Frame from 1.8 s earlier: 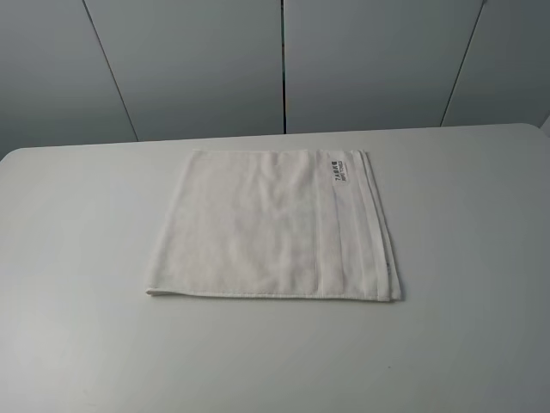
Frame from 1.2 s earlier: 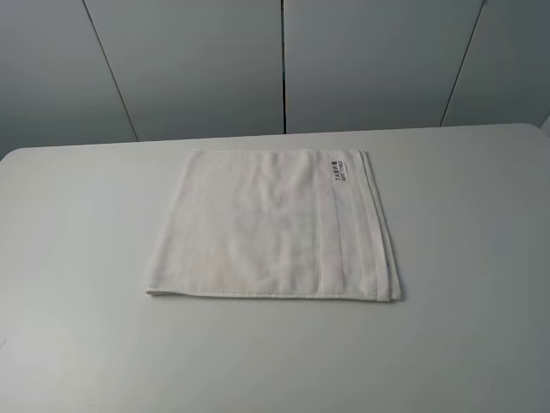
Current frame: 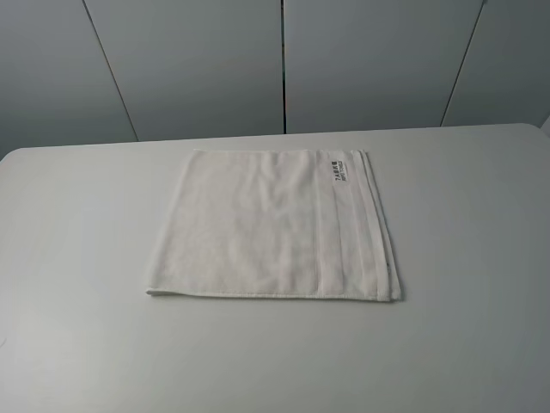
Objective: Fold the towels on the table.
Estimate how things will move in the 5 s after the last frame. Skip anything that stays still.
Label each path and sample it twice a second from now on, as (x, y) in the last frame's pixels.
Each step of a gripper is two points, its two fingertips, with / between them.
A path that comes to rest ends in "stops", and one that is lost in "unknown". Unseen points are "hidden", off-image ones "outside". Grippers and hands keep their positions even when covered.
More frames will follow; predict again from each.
left gripper: outside outside outside (90, 188)/(93, 182) (140, 277)/(142, 270) (152, 298)/(154, 277) (157, 308)/(163, 266) (158, 311)/(165, 261) stops
right gripper: outside outside outside (410, 193)/(404, 184) (372, 278)/(367, 270) (362, 304)/(362, 284) (365, 322)/(364, 290) (374, 329)/(371, 289) (382, 324)/(378, 286) (376, 304)/(373, 289) (371, 293)/(370, 285)

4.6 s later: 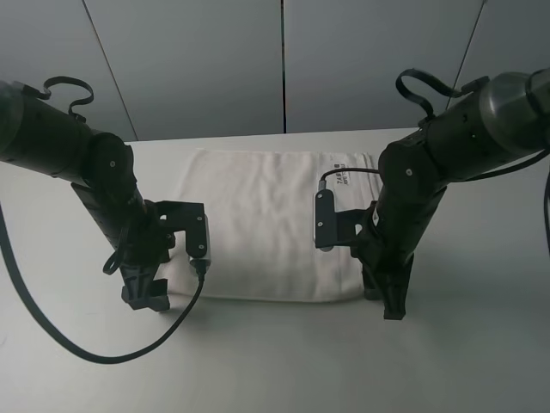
white towel: (276, 226) (276, 227) (276, 227) (275, 232) (273, 237) (272, 242) (270, 249) (272, 242) (276, 231) (277, 220) (278, 217)
left gripper: (160, 310)/(166, 261) (161, 310)/(167, 261) (162, 300)/(166, 281) (157, 299)/(161, 284) (152, 298)/(155, 286) (147, 295)/(151, 286) (144, 282)/(147, 272) (147, 264)/(150, 255) (155, 235)/(158, 226) (155, 207)/(158, 198) (156, 195)/(159, 186)
right gripper: (374, 299)/(372, 290) (371, 290)/(370, 283) (370, 290)/(369, 283) (370, 294)/(370, 286) (371, 297)/(371, 289) (372, 303)/(371, 294) (373, 314)/(373, 305) (374, 285)/(374, 276) (381, 249)/(380, 240) (384, 222)/(382, 214) (380, 208)/(378, 200)

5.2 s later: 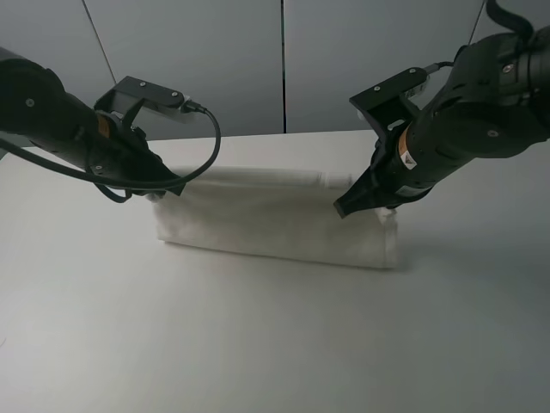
left gripper: (160, 194)/(162, 185) (154, 194)/(164, 179) (155, 184)/(166, 167) (150, 179)/(175, 172) (140, 192)/(183, 198) (142, 206)/(182, 214) (142, 209)/(182, 216) stops
right gripper: (377, 207)/(376, 199) (370, 212)/(373, 194) (365, 217)/(382, 193) (361, 209)/(412, 193) (355, 209)/(427, 202) (350, 235)/(417, 228) (349, 234)/(413, 230) (348, 228)/(411, 230) (346, 230)/(408, 234) (348, 235)/(397, 236) (357, 233)/(373, 226)

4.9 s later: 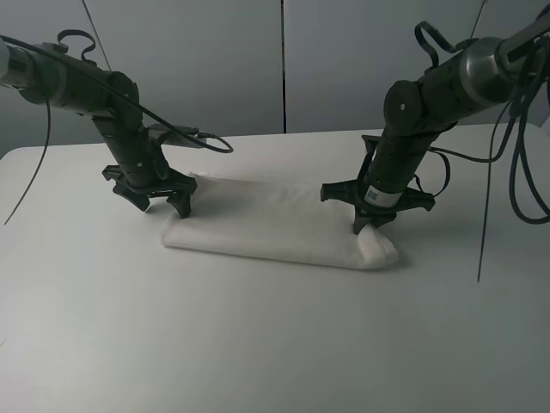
white towel: (279, 223) (279, 222) (271, 218) (252, 219) (237, 217) (232, 213) (226, 208) (219, 205) (228, 217) (223, 218) (223, 218)
left gripper: (144, 211)/(184, 218) (144, 211)/(184, 218) (144, 211)/(184, 218) (144, 211)/(184, 218) (144, 211)/(184, 218) (144, 210)/(183, 217) (144, 210)/(183, 217) (139, 210)/(178, 217) (140, 210)/(177, 217) (122, 189)/(160, 202) (86, 123)/(129, 139)
right gripper: (357, 233)/(373, 226) (357, 232)/(374, 225) (340, 206)/(360, 200) (296, 199)/(318, 194) (255, 187)/(280, 185) (234, 176)/(259, 177) (213, 165)/(239, 169) (200, 158)/(227, 163) (168, 128)/(223, 164) (164, 129)/(223, 152) (228, 98)/(294, 88)

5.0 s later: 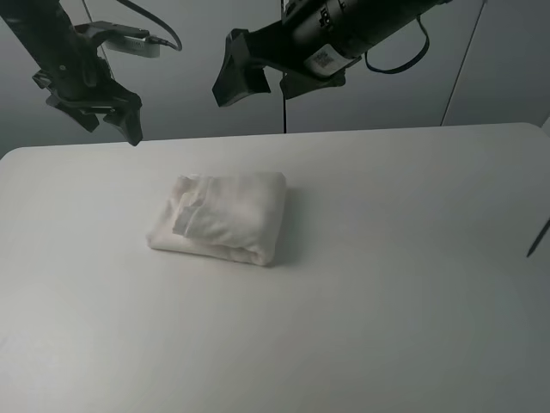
left gripper: (92, 131)/(135, 145) (12, 32)/(63, 66) outside outside outside outside outside outside outside outside outside
right gripper: (218, 101)/(283, 93) (339, 64)/(417, 33) (492, 140)/(490, 123) outside outside outside outside outside outside outside outside

